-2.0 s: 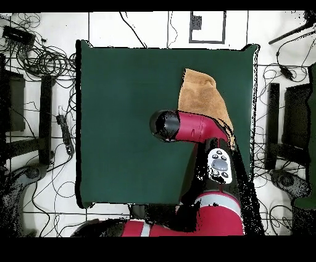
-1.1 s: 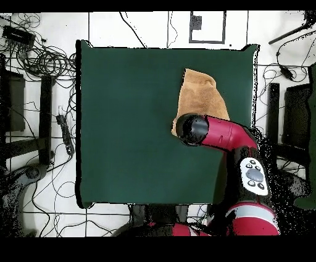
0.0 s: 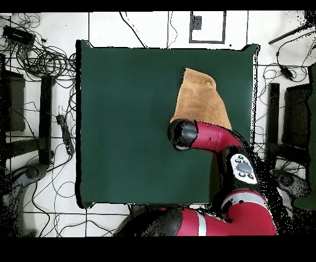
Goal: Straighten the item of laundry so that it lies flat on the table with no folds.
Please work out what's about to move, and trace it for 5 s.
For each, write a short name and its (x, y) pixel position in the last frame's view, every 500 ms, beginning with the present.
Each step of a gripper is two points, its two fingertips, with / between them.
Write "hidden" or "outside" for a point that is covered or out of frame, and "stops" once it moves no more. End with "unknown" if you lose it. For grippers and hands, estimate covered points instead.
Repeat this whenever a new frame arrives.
gripper: (175, 134)/(185, 134) (172, 133)/(182, 133) (172, 132)/(181, 132) (172, 132)/(179, 132) (175, 132)/(175, 132) (175, 132)/(175, 132) (175, 132)/(175, 132) (174, 131)/(174, 131) (173, 131)/(173, 131) stops

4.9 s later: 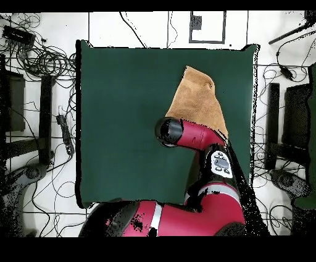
tan towel: (197, 112) (197, 112) (193, 111) (188, 110) (187, 110) (186, 110) (184, 109) (183, 109) (179, 109) (165, 107) (158, 106)
gripper: (172, 129)/(172, 129) (171, 129)/(171, 129) (167, 126)/(167, 126) (159, 121)/(159, 121) (158, 120)/(158, 120) (157, 119)/(157, 119) (153, 117)/(153, 117) (153, 116)/(153, 116) (151, 115)/(151, 115) (136, 114)/(136, 114) (125, 113)/(125, 113)

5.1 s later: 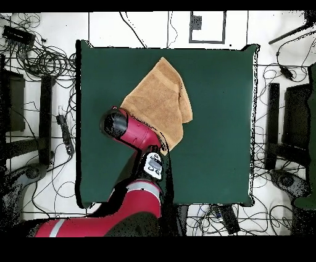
tan towel: (157, 106) (157, 106) (155, 106) (150, 105) (147, 105) (146, 105) stops
gripper: (125, 113)/(125, 113) (125, 112)/(125, 112) (121, 111)/(121, 111) (113, 109)/(113, 109) (109, 106)/(109, 106) (108, 106)/(108, 106) (105, 105)/(105, 105) (104, 105)/(104, 105) (104, 105)/(104, 105) (103, 104)/(104, 105) (100, 100)/(105, 108)

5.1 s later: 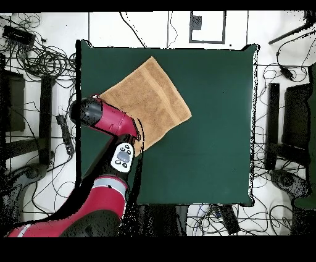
gripper: (100, 100)/(105, 108) (102, 101)/(107, 109) (123, 108)/(128, 116) (143, 120)/(149, 127) (145, 121)/(151, 127) (145, 121)/(152, 126) (145, 120)/(152, 126) (145, 121)/(152, 126) (145, 123)/(152, 129) (147, 129)/(154, 135) (152, 132)/(159, 138)

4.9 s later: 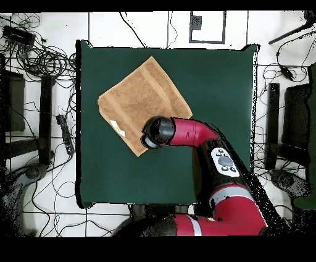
gripper: (150, 131)/(158, 137) (161, 131)/(169, 137) (169, 129)/(177, 134) (169, 129)/(177, 133) (168, 131)/(176, 135) (166, 136)/(174, 140) (168, 129)/(177, 134) (179, 116)/(188, 119) (186, 110)/(194, 114) (187, 108)/(195, 112) (188, 107)/(196, 111)

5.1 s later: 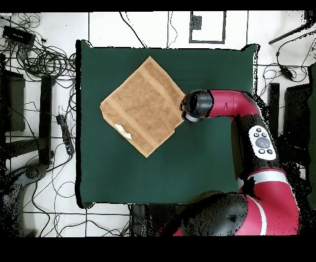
tan towel: (147, 107) (147, 107) (147, 107) (148, 107) (148, 107) (148, 107) (149, 106) (155, 103) (171, 97) (177, 94) (179, 95)
gripper: (188, 107)/(196, 110) (188, 106)/(197, 108) (188, 105)/(197, 106) (189, 105)/(198, 105) (189, 104)/(198, 104) (190, 104)/(199, 104) (190, 103)/(199, 102) (198, 93)/(207, 90) (217, 73)/(226, 69) (218, 79)/(227, 76) (215, 103)/(224, 101)

